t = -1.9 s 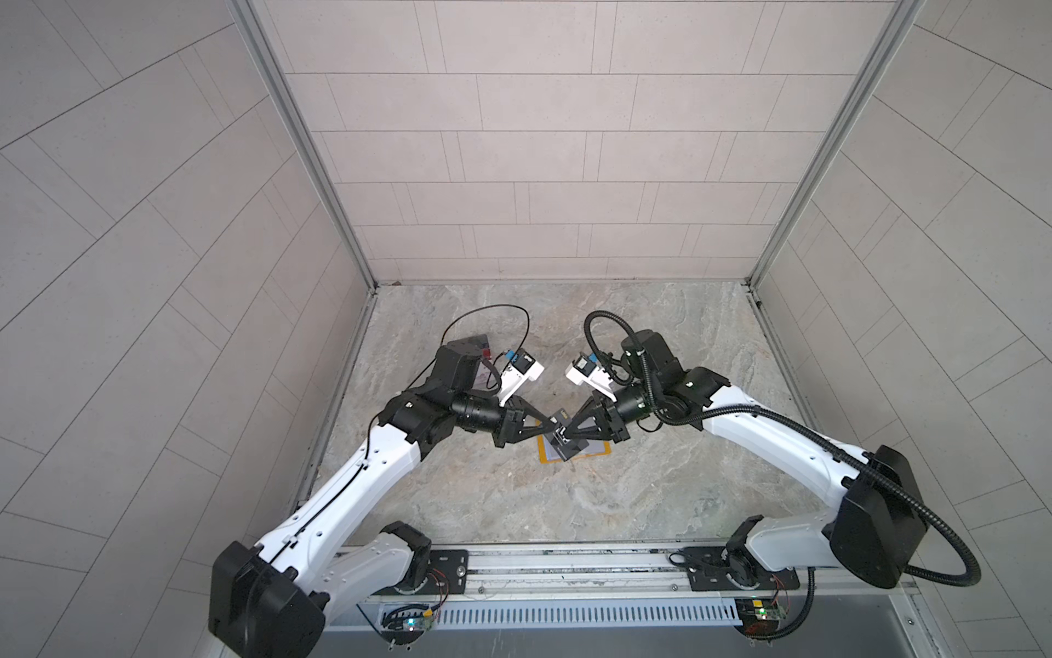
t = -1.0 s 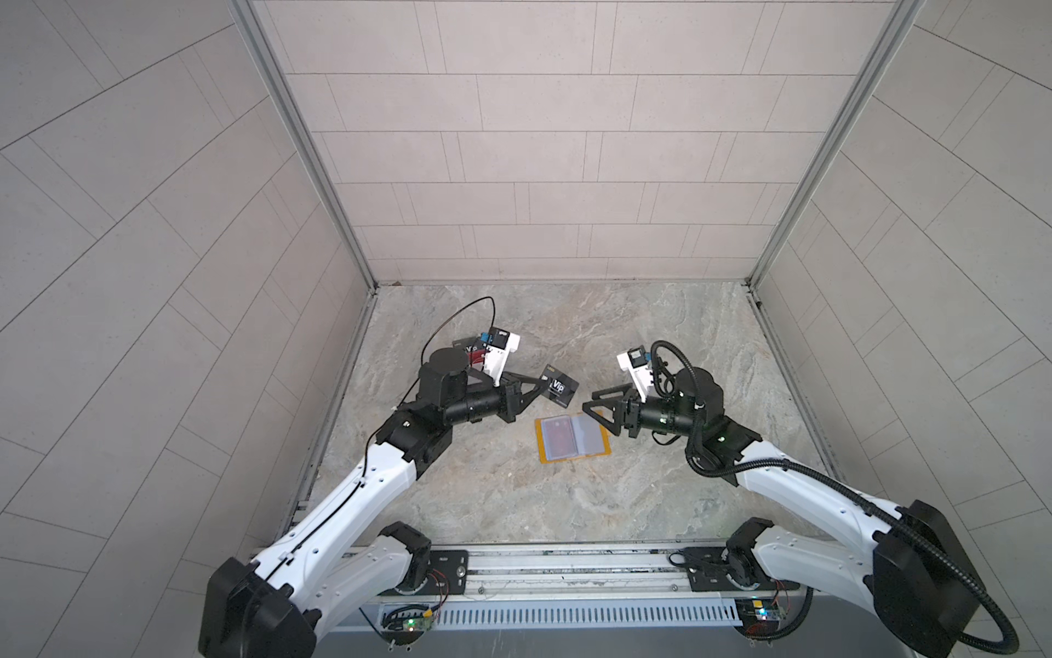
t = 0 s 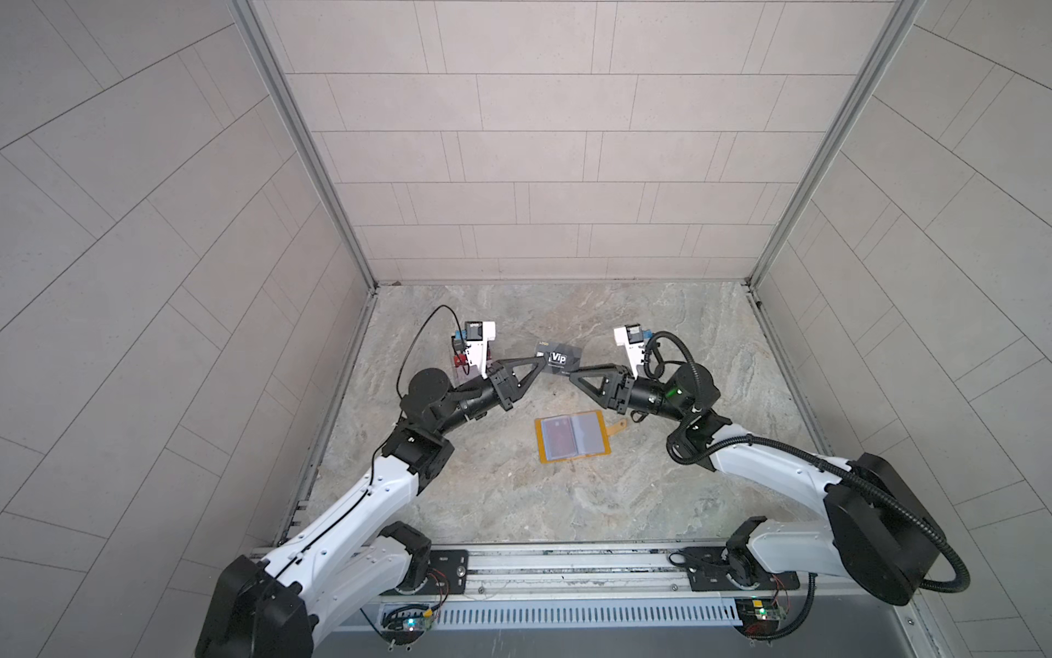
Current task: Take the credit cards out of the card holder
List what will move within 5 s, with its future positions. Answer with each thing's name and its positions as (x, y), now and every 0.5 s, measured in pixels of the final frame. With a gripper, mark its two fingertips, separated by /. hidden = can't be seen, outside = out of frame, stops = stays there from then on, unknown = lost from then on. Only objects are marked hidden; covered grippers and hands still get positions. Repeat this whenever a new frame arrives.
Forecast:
black VIP card: (559, 357) (559, 356) (561, 370) (563, 388) (558, 419) (546, 436) (542, 436) (537, 433) (511, 403) (485, 374) (473, 353)
left gripper: (546, 357)/(547, 360) (546, 357)/(547, 360) (541, 366)/(541, 369) (535, 376)/(534, 381) (536, 407)/(533, 413) (537, 421)/(533, 428) (544, 428)/(541, 433) (536, 426)/(534, 431) (513, 399)/(510, 403) (489, 371)/(486, 375) (478, 350)/(474, 354)
right gripper: (570, 370)/(569, 377) (568, 366)/(567, 370) (572, 378)/(572, 382) (577, 393)/(577, 398) (574, 419)/(576, 424) (562, 433)/(564, 438) (559, 433)/(561, 438) (561, 426)/(562, 443) (574, 421)/(577, 433) (588, 415)/(592, 423) (594, 412)/(599, 419)

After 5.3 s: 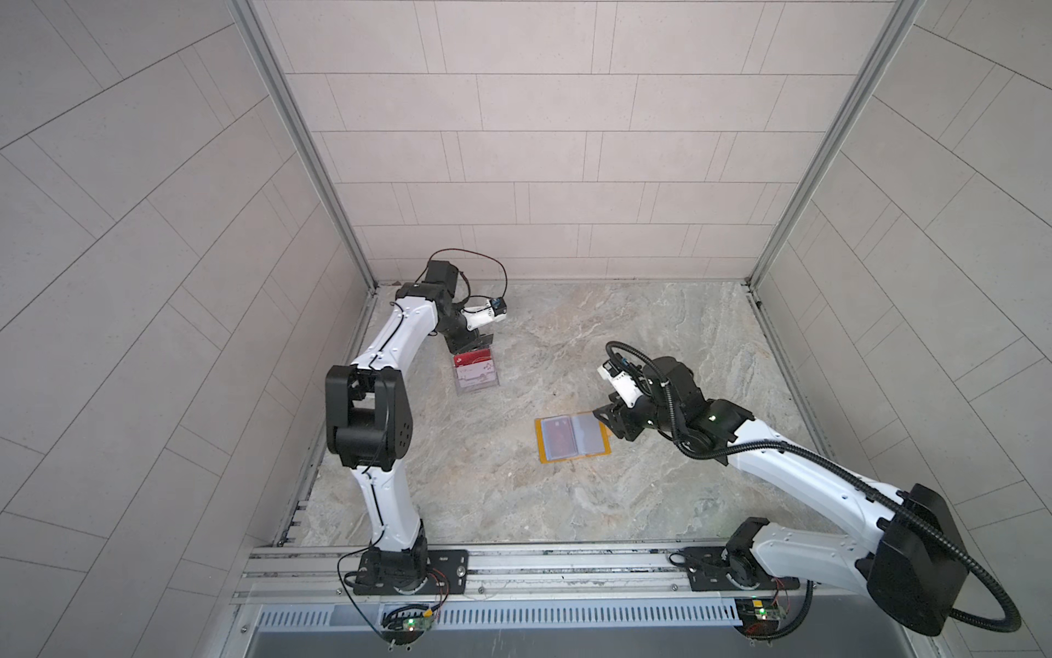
left gripper: (475, 341)/(472, 344) (473, 340)/(470, 343) (472, 339)/(468, 343) (471, 339)/(467, 343) (473, 339)/(466, 345) (475, 339)/(465, 347) (472, 334)/(461, 346) (488, 336)/(477, 352) (507, 382)/(499, 397) (523, 420)/(517, 432) (536, 429)/(531, 438)
right gripper: (595, 411)/(600, 418) (596, 406)/(601, 414) (596, 401)/(602, 410) (597, 396)/(603, 406) (596, 394)/(602, 404) (595, 392)/(602, 402) (590, 395)/(596, 405) (583, 392)/(591, 404) (577, 404)/(584, 414) (569, 416)/(576, 426) (558, 423)/(566, 435)

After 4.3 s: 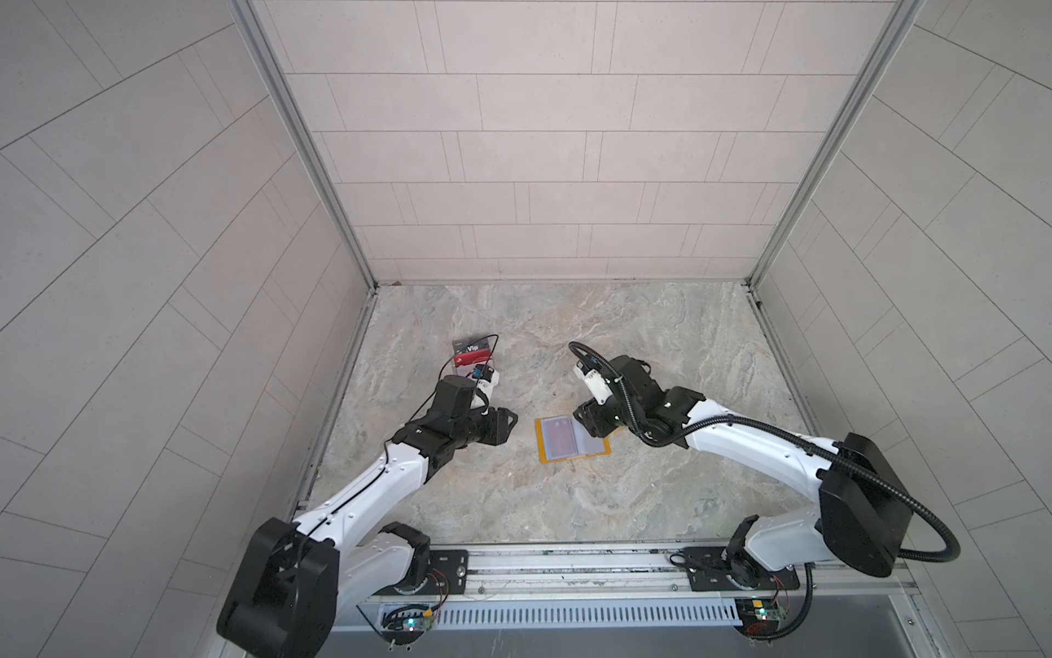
left gripper: (518, 416)/(511, 429) (531, 425)/(525, 435) (543, 434)/(540, 441) (546, 439)/(542, 444) stops
right gripper: (574, 413)/(580, 423) (562, 420)/(570, 432) (551, 428)/(559, 441) (548, 433)/(556, 447) (546, 436)/(553, 450) (542, 436)/(548, 448) (542, 435)/(546, 443) (549, 432)/(553, 441) (567, 427)/(573, 439) (579, 422)/(586, 435) (568, 423)/(575, 430)

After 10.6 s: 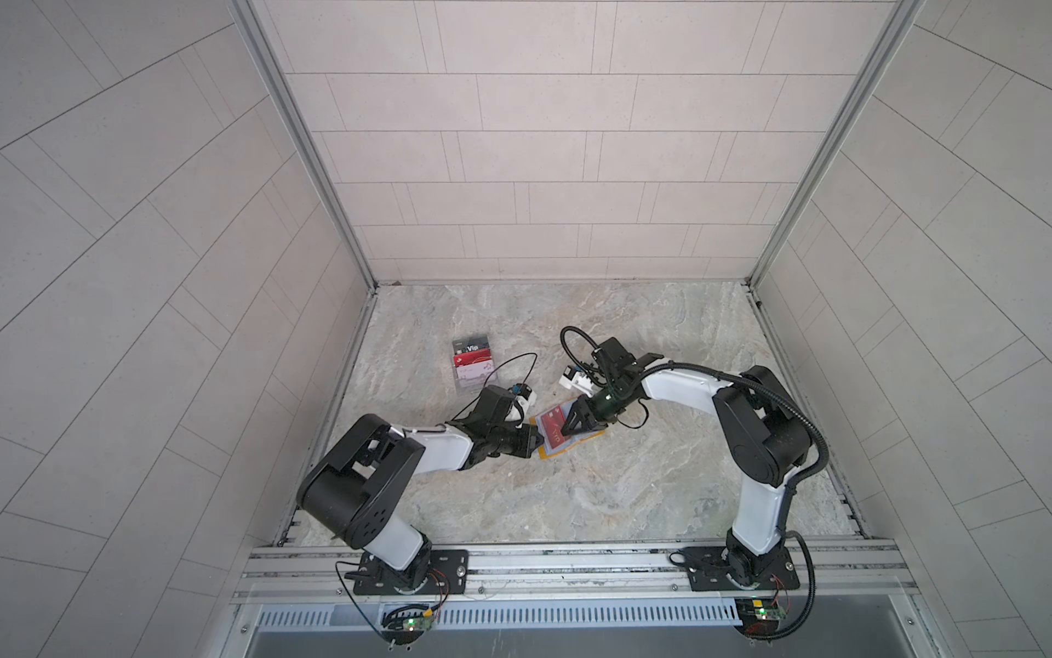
red VIP card: (556, 426) (555, 426) (553, 426) (554, 424) (557, 419) (560, 415) (567, 416) (577, 412) (573, 416) (565, 421) (562, 418)
left gripper: (544, 439)/(541, 444) (544, 439)/(541, 444) (544, 439)/(541, 444) (544, 439)/(541, 444) (544, 438)/(541, 443) (544, 438)/(541, 443) (539, 438)/(536, 443) (548, 419)/(542, 428) (552, 412)/(546, 421) stops
right gripper: (562, 431)/(565, 434) (559, 429)/(562, 433) (554, 428)/(558, 432) (554, 424)/(557, 427) (557, 418)/(560, 422) (560, 412)/(563, 416) (568, 415)/(572, 418) (580, 411)/(582, 416) (577, 414)/(578, 418) (570, 419)/(572, 423) (567, 418)/(569, 421)

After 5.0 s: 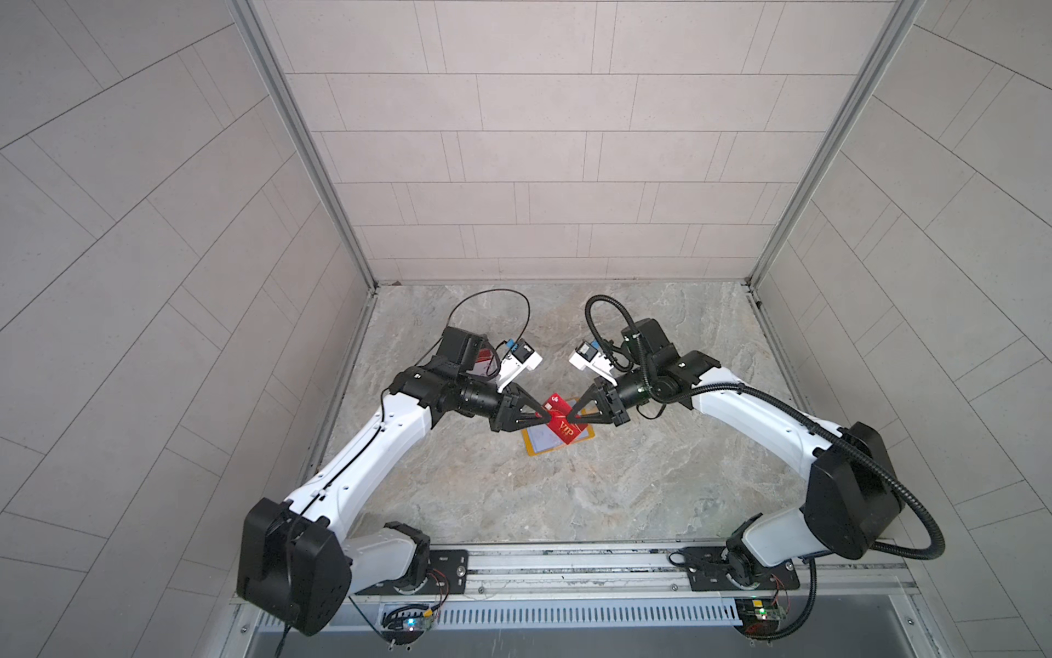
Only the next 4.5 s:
red VIP card: (562, 418) (562, 418) (564, 393) (556, 368) (549, 344) (547, 345) (544, 345) (544, 372) (545, 400) (541, 410)
left gripper: (552, 416)/(549, 421) (552, 415)/(551, 419) (552, 392)/(551, 396) (545, 371)/(545, 376) (537, 350)/(539, 355) (539, 353)/(541, 359) (541, 355)/(542, 362) (531, 366)/(529, 373) (536, 389)/(531, 397) (539, 401)/(535, 409)
right gripper: (567, 418)/(569, 421) (565, 418)/(567, 423) (575, 396)/(570, 410) (570, 373)/(567, 383) (564, 350)/(564, 357) (563, 350)/(563, 356) (562, 350)/(562, 355) (562, 373)/(562, 378) (563, 396)/(565, 401) (560, 404)/(561, 409)

